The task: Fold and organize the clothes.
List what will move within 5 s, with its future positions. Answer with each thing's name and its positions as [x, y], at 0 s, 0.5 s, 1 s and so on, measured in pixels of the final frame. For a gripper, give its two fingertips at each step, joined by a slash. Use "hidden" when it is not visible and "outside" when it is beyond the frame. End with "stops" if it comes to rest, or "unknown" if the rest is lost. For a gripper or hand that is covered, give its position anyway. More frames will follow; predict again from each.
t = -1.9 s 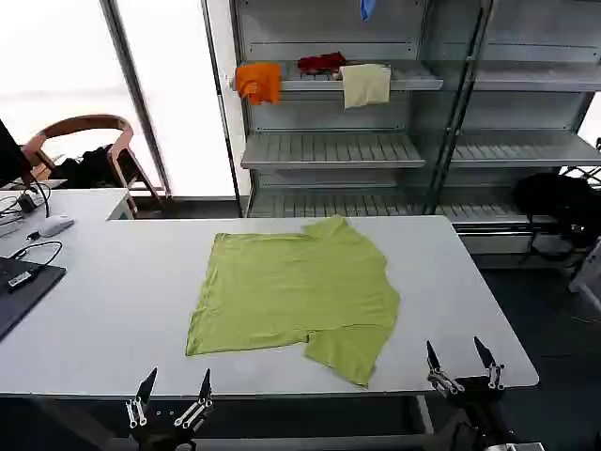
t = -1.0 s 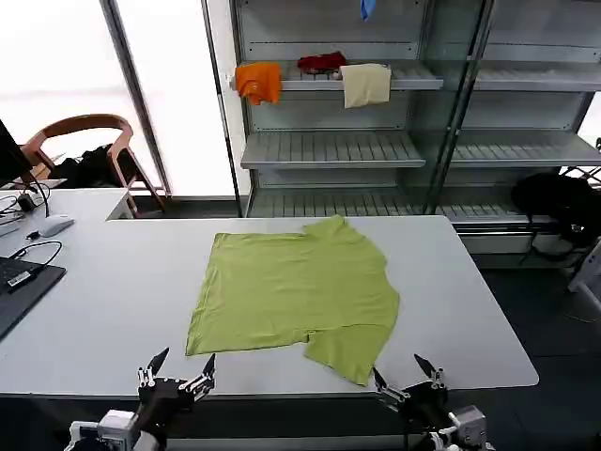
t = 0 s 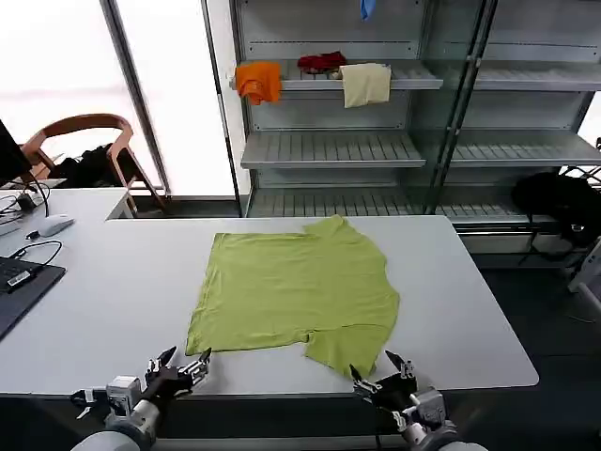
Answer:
green T-shirt: [299, 294] [299, 294] [298, 293] [298, 288] [298, 276] [296, 267] stops
robot's left gripper: [181, 345]/[204, 345] [193, 346]/[194, 346] [196, 347]/[196, 347] [197, 326]/[197, 326] [194, 294]/[194, 294] [195, 273]/[195, 273] [200, 282]/[200, 282] [189, 285]/[218, 284] [180, 282]/[211, 282] [185, 287]/[215, 287] [185, 291]/[215, 290]
robot's right gripper: [355, 358]/[379, 347] [362, 356]/[365, 355] [362, 347]/[362, 347] [364, 315]/[364, 315] [365, 283]/[365, 283] [362, 258]/[362, 258] [364, 264]/[364, 264] [360, 272]/[373, 264] [361, 275]/[388, 261] [372, 284]/[400, 274] [366, 288]/[390, 280]

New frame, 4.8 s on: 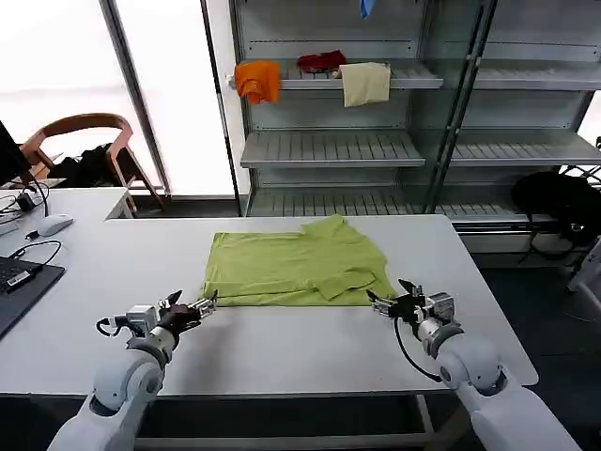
green T-shirt: [298, 268] [297, 268] [297, 268] [296, 275] [295, 287] [293, 299] [292, 316] [291, 332] stops
robot's left gripper: [184, 289]/[214, 288] [194, 294]/[213, 293] [205, 298]/[205, 298] [208, 298]/[208, 298] [200, 299]/[200, 299] [189, 321]/[189, 321] [177, 351]/[178, 351] [155, 368]/[194, 370] [149, 359]/[191, 362] [172, 318]/[210, 321] [184, 288]/[216, 290]
robot's right gripper: [370, 286]/[394, 278] [367, 290]/[386, 284] [376, 291]/[377, 291] [377, 290]/[377, 290] [378, 296]/[378, 296] [381, 320]/[381, 320] [383, 349]/[383, 349] [373, 373]/[401, 352] [388, 354]/[419, 335] [387, 293]/[417, 278] [346, 258]/[372, 247]

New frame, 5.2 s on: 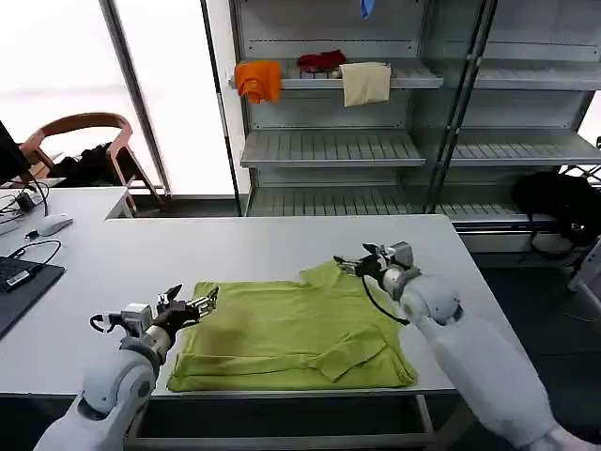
green T-shirt: [293, 333] [293, 333] [293, 333] [293, 333] [292, 332] [290, 329] [291, 330] [292, 340] [294, 348] stops
robot's left gripper: [184, 284]/[215, 285] [183, 281]/[212, 281] [198, 284]/[199, 284] [201, 290]/[201, 290] [199, 285]/[199, 285] [191, 276]/[191, 276] [191, 277]/[191, 277] [192, 295]/[192, 295] [192, 321]/[192, 321] [189, 332]/[190, 332] [167, 337]/[202, 344]
robot's right gripper: [334, 252]/[358, 242] [324, 258]/[347, 247] [332, 259]/[333, 258] [334, 264]/[334, 264] [333, 250]/[333, 250] [334, 244]/[334, 244] [345, 251]/[345, 251] [362, 265]/[362, 265] [369, 298]/[369, 298] [370, 320]/[370, 320] [362, 335]/[390, 316]

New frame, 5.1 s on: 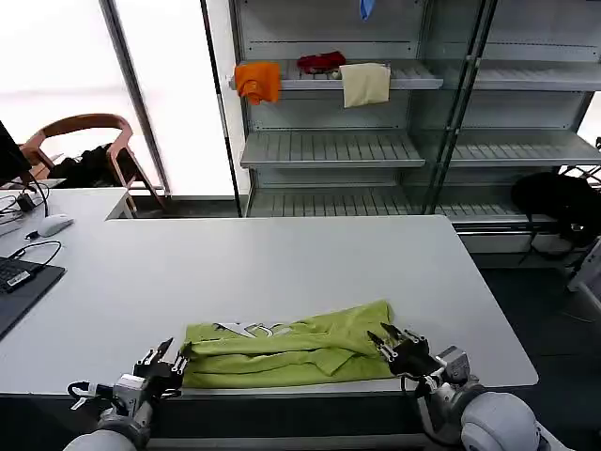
green T-shirt: [297, 350] [297, 350] [297, 350] [297, 350] [297, 350] [294, 350] [225, 345] [190, 342] [195, 341] [211, 342] [227, 343]
robot's left gripper: [164, 337]/[199, 344] [154, 331]/[192, 338] [163, 338]/[201, 336] [172, 350]/[206, 342] [193, 350]/[193, 350] [194, 344]/[194, 344] [139, 331]/[139, 331] [70, 314]/[70, 314] [156, 300]/[156, 300] [233, 308]/[233, 308] [248, 318]/[281, 326]
robot's right gripper: [365, 334]/[393, 316] [387, 320]/[419, 308] [413, 308]/[448, 300] [437, 309]/[473, 304] [447, 305]/[484, 301] [453, 298]/[491, 295] [452, 294]/[489, 291] [450, 291]/[487, 289] stops

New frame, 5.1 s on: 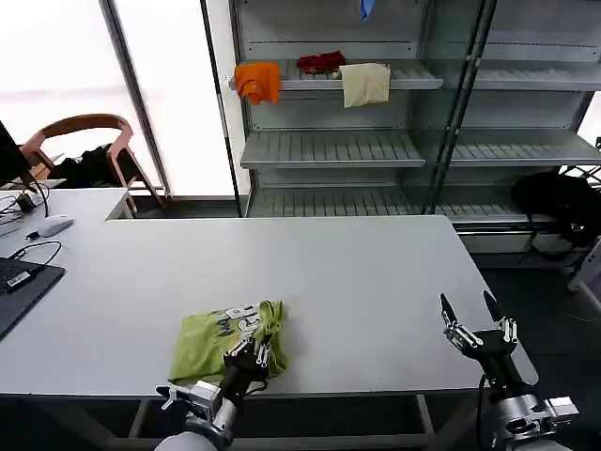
green T-shirt: [230, 343] [231, 343] [232, 343] [232, 343] [232, 343] [232, 343] [215, 340] [150, 320] [110, 306] [164, 315] [202, 302]
robot's left gripper: [251, 320]/[284, 328] [251, 322]/[285, 334] [205, 316]/[240, 322] [168, 331]/[202, 327] [171, 339]/[202, 333] [196, 341]/[196, 341] [184, 328]/[184, 328] [120, 307]/[120, 307] [105, 270]/[105, 270] [207, 310]/[208, 310] [224, 276]/[254, 290]
robot's right gripper: [446, 292]/[484, 289] [446, 292]/[483, 290] [445, 291]/[483, 289] [444, 292]/[482, 289] [445, 292]/[482, 289] [445, 292]/[482, 289] [443, 289]/[480, 286] [442, 287]/[479, 284] [442, 288]/[479, 285] [436, 289]/[473, 285] [426, 289]/[462, 285]

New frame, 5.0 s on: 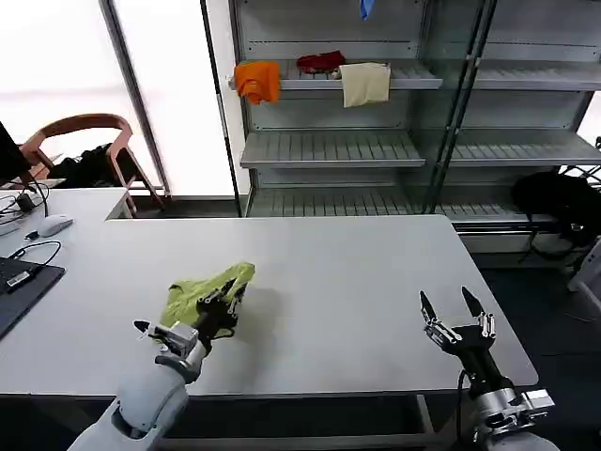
green T-shirt: [202, 302] [221, 310] [221, 311] [221, 311] [220, 311] [220, 310] [230, 308] [270, 301] [280, 300] stops
robot's left gripper: [224, 276]/[254, 290] [212, 241]/[247, 252] [187, 269]/[226, 280] [180, 292]/[220, 301] [178, 300]/[217, 308] [179, 303]/[217, 312] [178, 304]/[217, 312] [180, 303]/[219, 311] [184, 305]/[224, 313] [189, 318]/[229, 324] [169, 340]/[210, 343]
robot's right gripper: [426, 289]/[462, 285] [398, 290]/[432, 284] [321, 281]/[351, 276] [265, 298]/[292, 293] [260, 302]/[279, 299] [267, 301]/[267, 301] [274, 295]/[274, 295] [297, 286]/[326, 283] [341, 280]/[371, 273] [407, 284]/[443, 280] [433, 333]/[473, 330]

